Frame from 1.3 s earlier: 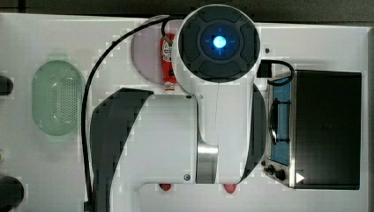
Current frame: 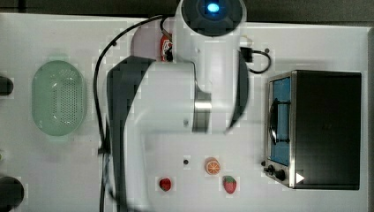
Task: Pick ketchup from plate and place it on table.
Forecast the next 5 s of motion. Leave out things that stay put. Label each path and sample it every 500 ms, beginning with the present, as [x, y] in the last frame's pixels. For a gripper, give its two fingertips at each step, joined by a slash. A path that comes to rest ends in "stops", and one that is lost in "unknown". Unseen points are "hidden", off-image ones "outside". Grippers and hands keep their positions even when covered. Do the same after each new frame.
red ketchup bottle: [169, 60] [169, 60] [169, 60] hidden hidden [168, 59] hidden [187, 55] [198, 79] [208, 103] hidden
gripper: [205, 95]/[179, 70] [193, 83]/[169, 69] [192, 63]/[168, 57] [187, 66]/[163, 64] [181, 63]/[162, 62] [179, 60]/[163, 59] [179, 60]/[161, 57] [192, 61]/[168, 56] [223, 97]/[199, 89] [215, 126]/[196, 119] [204, 135]/[186, 130]

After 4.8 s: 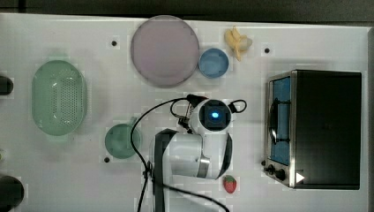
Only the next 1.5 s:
gripper: [208, 131]/[190, 126] [206, 138]/[184, 131] [213, 119]/[185, 106] [220, 126]/[185, 99]

